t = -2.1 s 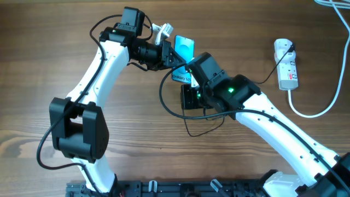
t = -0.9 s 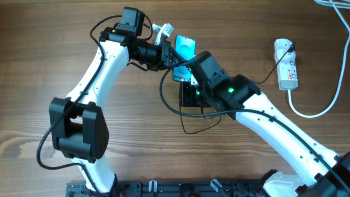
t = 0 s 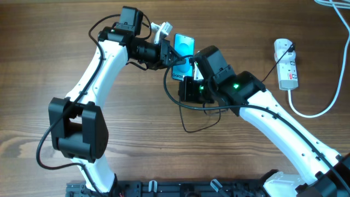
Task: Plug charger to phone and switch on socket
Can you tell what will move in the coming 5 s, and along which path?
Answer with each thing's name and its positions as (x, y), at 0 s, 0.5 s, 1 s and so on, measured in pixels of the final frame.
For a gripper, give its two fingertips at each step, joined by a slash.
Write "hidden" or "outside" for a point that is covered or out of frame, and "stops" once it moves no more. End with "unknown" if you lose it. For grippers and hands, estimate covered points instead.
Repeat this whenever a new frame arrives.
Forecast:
blue Galaxy smartphone: (183, 57) (182, 57) (178, 63) (172, 76) (176, 86) (178, 88) (177, 89) stops
black charger cable: (223, 97) (222, 97) (221, 99) (221, 102) (223, 106) stops
robot's left gripper: (185, 62)/(185, 62) (185, 63)/(185, 63) (178, 66)/(178, 66) (174, 80)/(175, 80) (179, 91)/(179, 91) (182, 91)/(183, 91) (174, 95)/(182, 93) (166, 95)/(185, 91) (133, 87)/(157, 79) (106, 69)/(133, 56) (106, 69)/(132, 56)
robot's right gripper: (181, 92)/(181, 92) (178, 85)/(188, 85) (177, 95)/(204, 97) (178, 99)/(204, 101) (177, 99)/(204, 102) (177, 99)/(204, 102) (178, 101)/(205, 103) (183, 106)/(210, 109) (213, 93)/(242, 100) (301, 53)/(329, 71) (318, 59)/(341, 78)

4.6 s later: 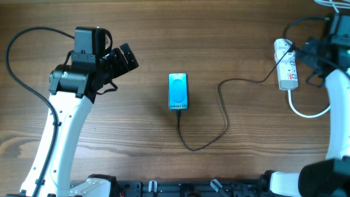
robot's right gripper: (311, 54)/(339, 73) (313, 59)/(336, 77) (296, 62)/(317, 78) (296, 61)/(317, 76) (295, 62)/(315, 78) (293, 63)/(313, 79) (292, 66)/(312, 82) (305, 62)/(327, 81) (302, 68)/(330, 88) (288, 102)/(318, 117) (288, 104)/(317, 119)

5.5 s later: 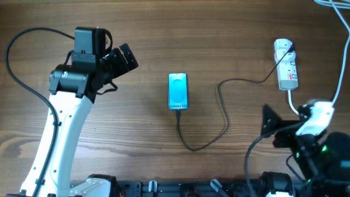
robot's left gripper: (106, 69)/(132, 56) (106, 69)/(132, 56) (106, 69)/(132, 56) (106, 69)/(132, 56) (106, 69)/(132, 56) (106, 69)/(132, 56) (106, 69)/(132, 56) (106, 69)/(132, 56) (106, 69)/(132, 57) (102, 76)/(130, 67) (102, 95)/(131, 94)
robot's right gripper: (264, 106)/(297, 106) (247, 112)/(278, 104) (243, 105)/(273, 96) (247, 102)/(276, 98) (249, 102)/(279, 99) stops

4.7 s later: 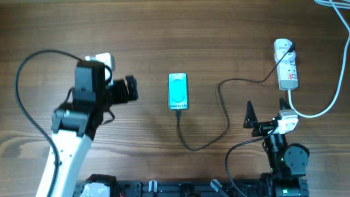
robot's left gripper: (107, 86)/(135, 83) (101, 97)/(130, 98) (99, 105)/(129, 107) (97, 108)/(126, 109) (96, 103)/(126, 105) (91, 101)/(121, 102) (93, 105)/(122, 104) (90, 105)/(120, 104) (86, 106)/(116, 104) stops

